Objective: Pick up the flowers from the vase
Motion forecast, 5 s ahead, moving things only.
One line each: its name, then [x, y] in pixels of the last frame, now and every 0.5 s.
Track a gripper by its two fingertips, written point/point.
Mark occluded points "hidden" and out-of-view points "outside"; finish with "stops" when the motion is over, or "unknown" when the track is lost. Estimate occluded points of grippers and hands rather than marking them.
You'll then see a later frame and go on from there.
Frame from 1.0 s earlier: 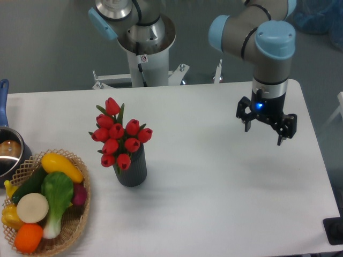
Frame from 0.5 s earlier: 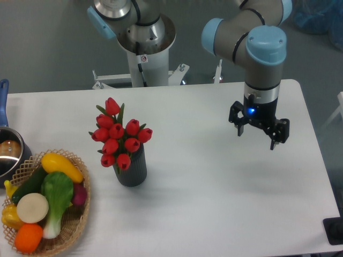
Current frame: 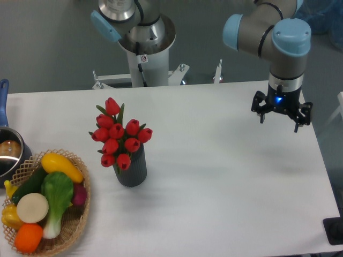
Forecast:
red tulip bouquet: [120, 137] [120, 137] [120, 137] [120, 137] [120, 137] [120, 137] [118, 139] [115, 141] [118, 141] [119, 132] [128, 126]
dark ribbed vase: [129, 160] [129, 160] [129, 160] [129, 160] [129, 160] [129, 160] [129, 160] [122, 162] [125, 160] stops
gripper: [295, 129]/[264, 121] [288, 130]/[258, 122] [245, 144]/[216, 133] [201, 137]/[175, 123] [159, 138]/[135, 120] [145, 142]/[122, 121] [142, 153]/[120, 130] [129, 154]/[118, 141] [127, 147]/[125, 146] [124, 138]/[123, 137] [133, 130]/[131, 128]

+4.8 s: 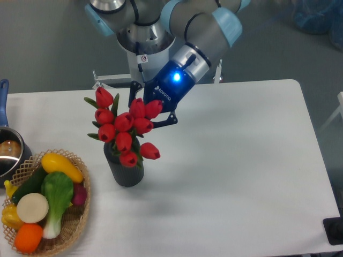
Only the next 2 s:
red tulip bouquet: [124, 127] [133, 124] [169, 122] [205, 120] [241, 118]
gripper: [127, 132]/[125, 130] [137, 129]/[135, 127] [158, 122]/[155, 120] [185, 115]/[184, 114] [241, 123]/[241, 123]

